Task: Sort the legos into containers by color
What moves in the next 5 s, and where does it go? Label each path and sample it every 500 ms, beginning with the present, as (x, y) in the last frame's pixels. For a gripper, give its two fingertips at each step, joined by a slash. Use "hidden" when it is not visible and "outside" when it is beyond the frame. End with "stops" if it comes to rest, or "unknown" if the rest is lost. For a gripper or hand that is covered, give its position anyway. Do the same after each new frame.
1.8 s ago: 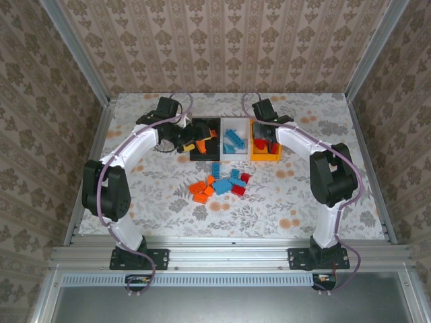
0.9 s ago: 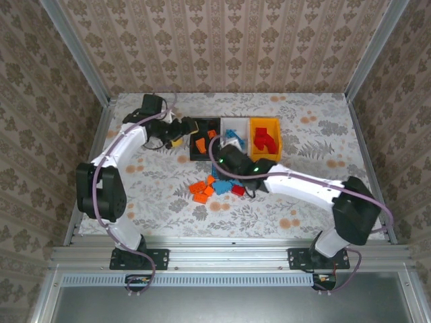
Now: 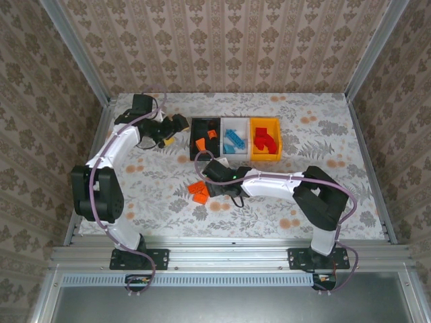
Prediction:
robot's left gripper: (175, 140)/(188, 128) (176, 140)/(189, 128) (176, 140)/(190, 128) (182, 141)/(196, 130) (195, 151)/(210, 142) (194, 151)/(208, 141) (196, 151)/(211, 142) (201, 153)/(216, 144) stops
robot's right gripper: (213, 187)/(230, 181) (212, 189)/(230, 184) (210, 190)/(225, 185) (216, 179)/(231, 175) (228, 133)/(242, 130) (227, 134)/(244, 129) (227, 193)/(245, 185) (231, 195)/(247, 185) (229, 199)/(242, 192) (230, 202)/(238, 198) (233, 197)/(239, 193)

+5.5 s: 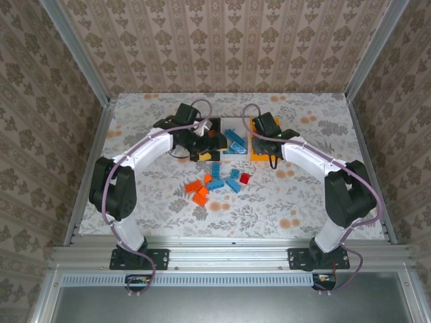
small red lego brick: (244, 178) (244, 178) (244, 178) (244, 178) hidden hidden hidden (266, 146) stops
robot's left gripper: (211, 157)/(226, 149) (212, 158)/(228, 151) (211, 157)/(227, 150) (200, 150)/(217, 144) (196, 147)/(213, 140) (197, 147)/(214, 140) (198, 147)/(214, 140) (198, 148)/(215, 141) (194, 162)/(214, 159) (184, 197)/(205, 197) (190, 197)/(209, 201)
robot's right gripper: (259, 145)/(265, 144) (259, 139)/(265, 139) (258, 136)/(271, 136) (247, 148)/(261, 146) (239, 177)/(255, 176) (246, 177)/(254, 176) (262, 141)/(270, 142) (261, 133)/(275, 133) (252, 159)/(268, 158) (252, 166)/(269, 166) (252, 165)/(269, 165)

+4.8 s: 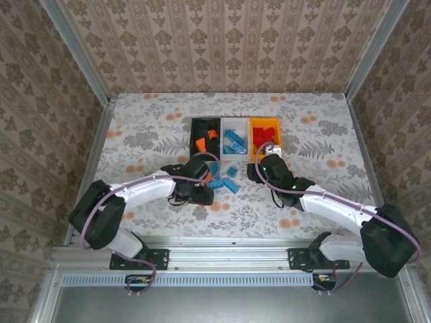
blue lego brick: (230, 186) (230, 186) (230, 186) (230, 186) (230, 186) (230, 186) (230, 186) (230, 186) (230, 186) hidden (228, 139)
flat orange lego brick: (200, 199) (200, 200) (200, 201) (199, 203) hidden hidden hidden hidden (211, 147) stops
robot's left gripper: (189, 198)/(208, 201) (192, 194)/(208, 199) (193, 196)/(207, 201) (194, 198)/(204, 202) (197, 157)/(209, 159) (198, 132)/(210, 132) (202, 136)/(214, 136) (201, 134)/(218, 133) (175, 129)/(195, 124) (176, 131)/(195, 123) (176, 136)/(191, 123)
robot's right gripper: (252, 165)/(268, 165) (252, 166)/(268, 166) (252, 166)/(269, 165) (252, 166)/(269, 165) (252, 166)/(268, 166) (252, 166)/(268, 165) (251, 166)/(267, 166) (243, 169)/(258, 167) (225, 186)/(236, 181) (229, 187)/(233, 184) (227, 132)/(233, 131)

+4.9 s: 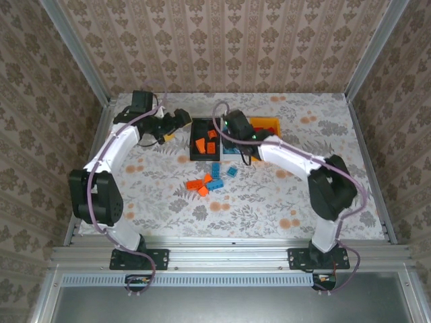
blue lego brick: (215, 184) (215, 184) (215, 184) (215, 185) (215, 185) (215, 185) (215, 185) (215, 185) (215, 185) (218, 188) (223, 193)
small blue lego brick: (232, 172) (232, 172) hidden hidden hidden hidden hidden (238, 144) stops
robot's left gripper: (175, 135)/(190, 123) (179, 136)/(193, 123) (182, 138)/(197, 125) (184, 139)/(198, 126) (184, 139)/(199, 126) (185, 140)/(199, 126) (168, 136)/(180, 121) (169, 135)/(181, 119) (177, 136)/(189, 122) (180, 137)/(193, 123) (181, 138)/(194, 123)
robot's right gripper: (227, 136)/(232, 135) (227, 135)/(241, 132) (222, 164)/(239, 160) (225, 170)/(241, 169) (229, 169)/(238, 169) (232, 163)/(241, 162) (233, 131)/(242, 131) (231, 132)/(244, 131) (213, 168)/(228, 163) (217, 176)/(230, 170) (231, 184)/(241, 179)

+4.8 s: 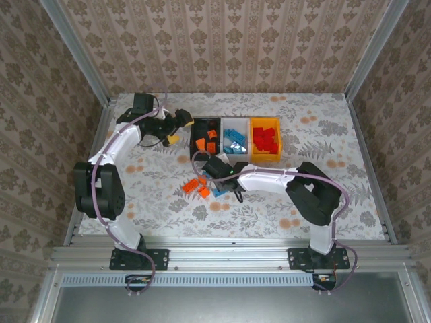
blue lego brick: (220, 191) (226, 194) hidden hidden hidden hidden (241, 133) stops
robot's left gripper: (180, 138)/(193, 123) (183, 139)/(196, 124) (184, 140)/(197, 125) (184, 140)/(198, 126) (184, 140)/(198, 126) (191, 143)/(209, 134) (186, 140)/(208, 139) (174, 185)/(194, 188) (177, 189)/(194, 195) (182, 181)/(195, 185) (186, 187)/(192, 188)
robot's right gripper: (222, 180)/(234, 175) (230, 183)/(243, 176) (231, 204)/(244, 190) (226, 186)/(235, 177) (229, 170)/(233, 167) (233, 135)/(243, 132) (240, 145)/(253, 143) (244, 168)/(258, 166) stops

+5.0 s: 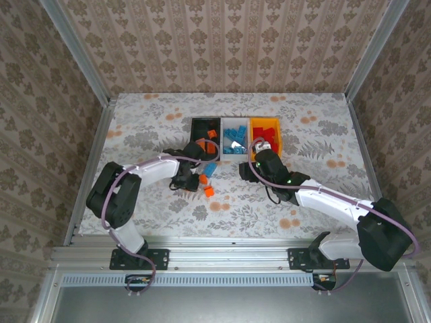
long orange lego brick: (190, 184) hidden hidden (206, 140) (207, 139) (207, 139) hidden (207, 139) (207, 141) hidden (207, 141)
small orange lego brick: (209, 191) (209, 191) (209, 191) (209, 191) (209, 191) (207, 192) (207, 171) (208, 135) (213, 143) stops
robot's left gripper: (186, 187)/(192, 188) (197, 141)/(204, 142) (203, 143)/(213, 143) (201, 143)/(222, 145) (196, 190)/(218, 188) (200, 189)/(210, 187) (204, 182)/(212, 182) (205, 128)/(212, 128) (199, 131)/(219, 132) (189, 174)/(211, 176) (195, 181)/(208, 181)

